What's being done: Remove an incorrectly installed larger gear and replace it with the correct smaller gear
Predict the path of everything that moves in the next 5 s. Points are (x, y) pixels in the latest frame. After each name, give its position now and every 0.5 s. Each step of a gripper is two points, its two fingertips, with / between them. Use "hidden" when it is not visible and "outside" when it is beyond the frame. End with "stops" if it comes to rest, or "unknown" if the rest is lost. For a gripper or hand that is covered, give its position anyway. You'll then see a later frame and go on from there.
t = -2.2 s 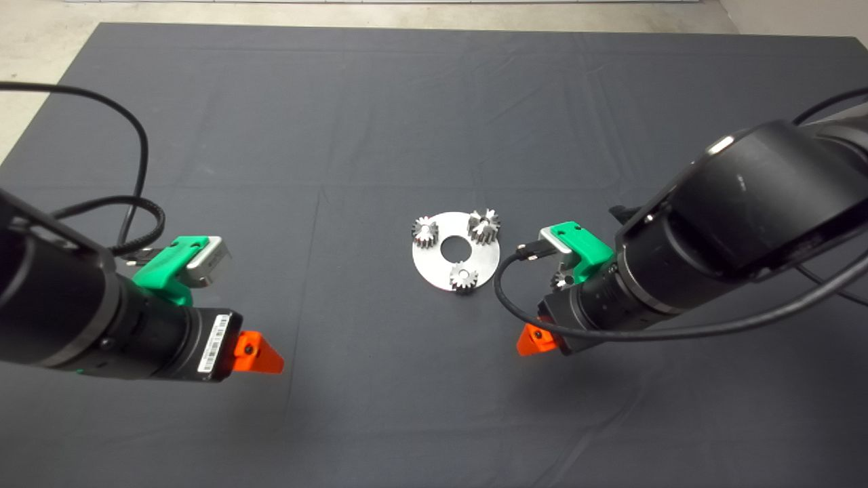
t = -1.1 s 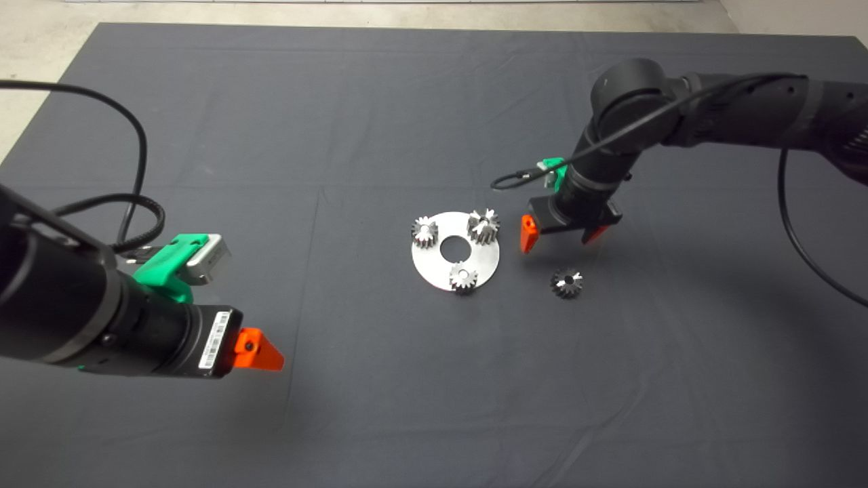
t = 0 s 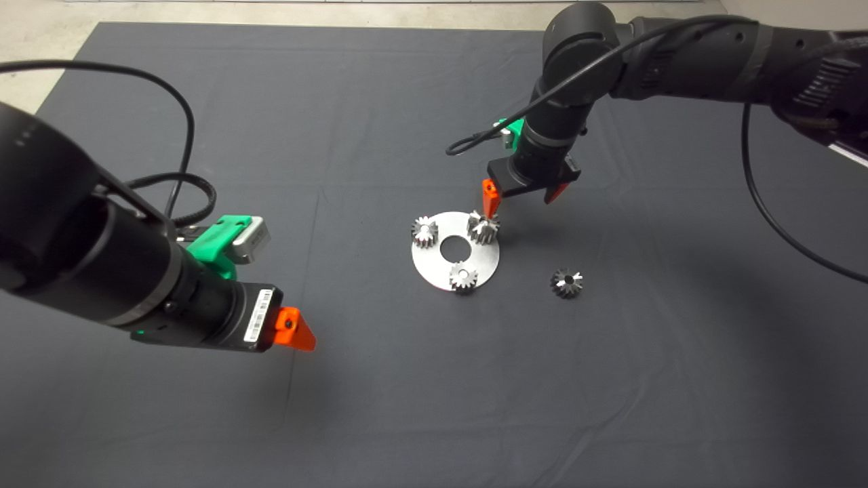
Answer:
robot's right gripper: (494, 217)/(545, 205) (490, 241)/(540, 228) (479, 248)/(527, 234) (462, 247)/(510, 231) (460, 244)/(508, 228) (467, 234)/(514, 218) stops

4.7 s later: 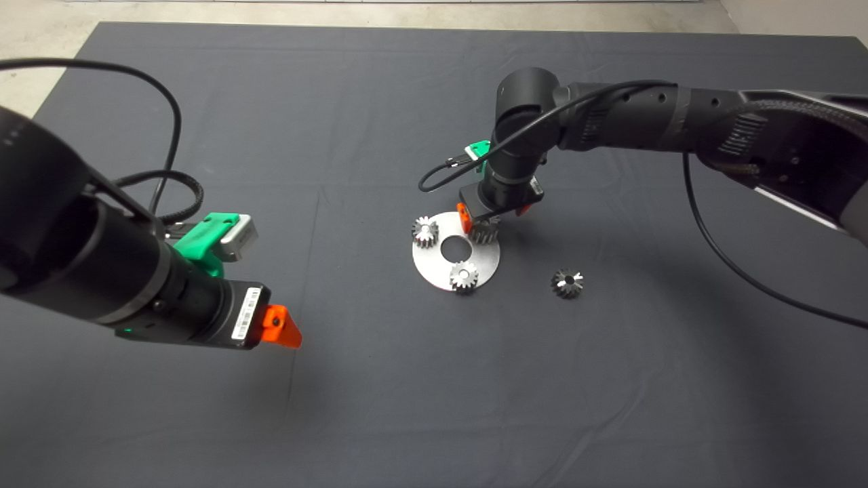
robot's right gripper: (471, 231)/(516, 217) (472, 230)/(513, 217) (472, 234)/(512, 222) (475, 238)/(509, 229) (475, 240)/(506, 231) (472, 243)/(501, 235) (472, 242)/(500, 234) (474, 232)/(502, 222) stops

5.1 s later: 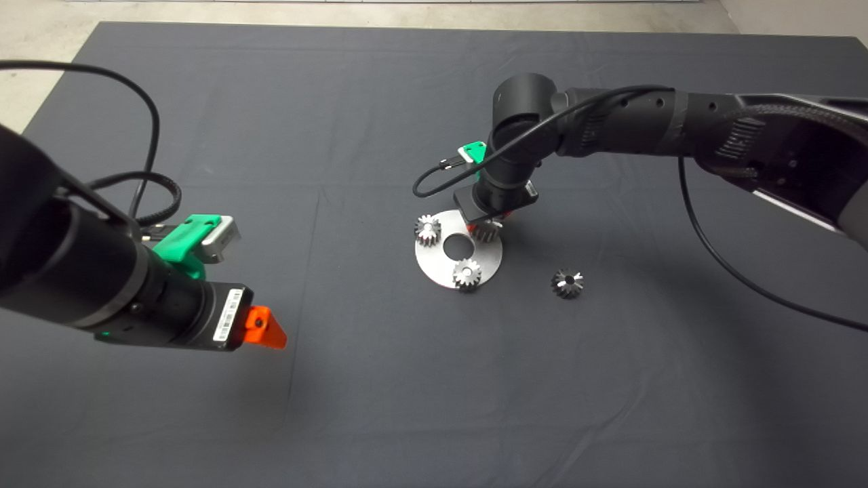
larger steel bevel gear: (487, 226) (505, 216) (524, 205) (543, 198) (567, 203) (576, 208) (580, 222) (586, 231) stops
robot's right gripper: (476, 227)/(501, 219) (475, 221)/(501, 212) (475, 194)/(503, 186) (536, 201)/(563, 196) (556, 210)/(583, 206) (563, 210)/(590, 206) (569, 226)/(596, 223) (573, 232)/(600, 229) (572, 233)/(602, 229) (566, 230)/(600, 226) (555, 233)/(595, 228)

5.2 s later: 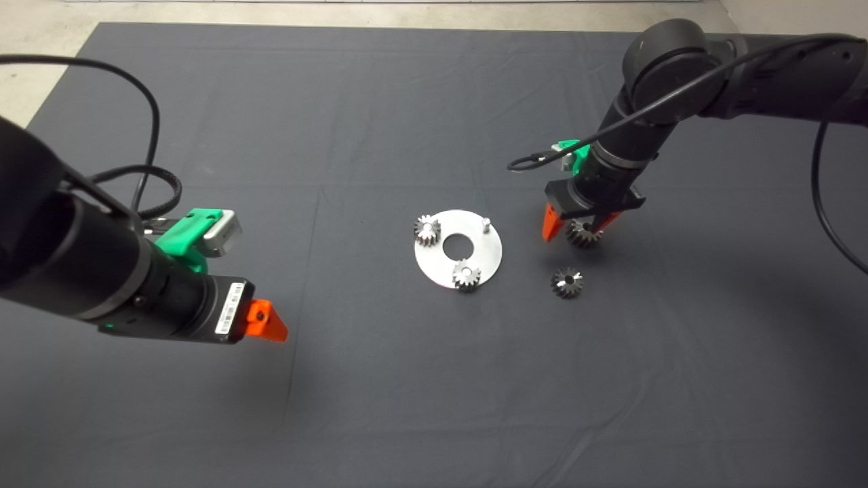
robot's right gripper: (553, 240)/(593, 234) (549, 267)/(589, 261) (547, 286)/(586, 281) (546, 296)/(585, 291) (545, 293)/(583, 287) (545, 288)/(583, 282) (546, 287)/(582, 280) stops

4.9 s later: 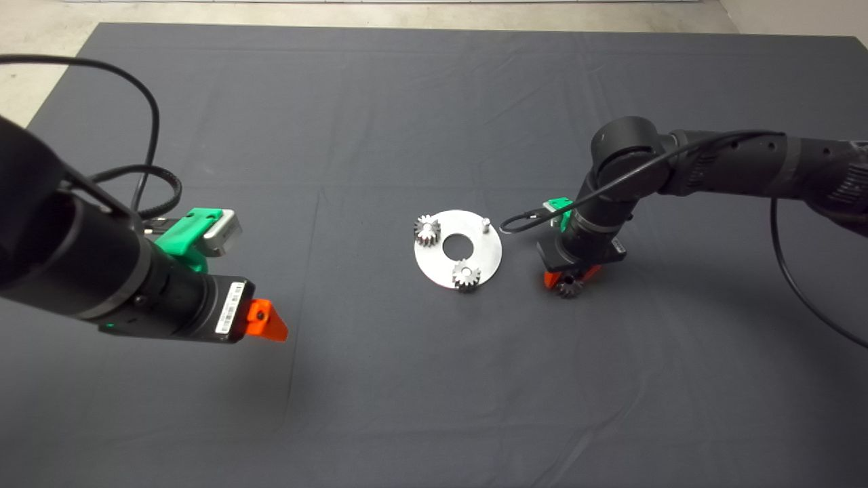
smaller steel bevel gear: (567, 283) (567, 284) (567, 286) (567, 286) (566, 286) (563, 283) (562, 253) (547, 232) (514, 219) (508, 212) (505, 207)
robot's right gripper: (552, 283)/(577, 279) (551, 288)/(575, 285) (551, 292)/(576, 289) (552, 291)/(576, 289) (553, 291)/(576, 288) (552, 289)/(573, 287) (553, 260)/(574, 258) (539, 236)/(561, 230) (506, 222)/(527, 215) (489, 193)/(511, 188) (492, 205)/(514, 202)

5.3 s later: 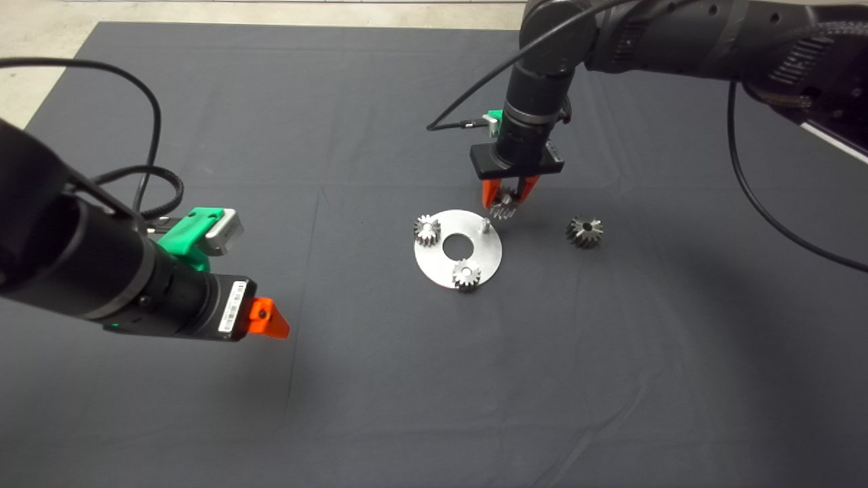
smaller steel bevel gear: (503, 205) (502, 211) (495, 223) (492, 225) (490, 226) (488, 226) (491, 221) (493, 215) stops
robot's right gripper: (492, 207)/(514, 205) (492, 211)/(513, 209) (485, 225)/(506, 224) (482, 229)/(503, 228) (475, 230)/(496, 228) (477, 228)/(497, 226) (486, 214)/(507, 213) stops

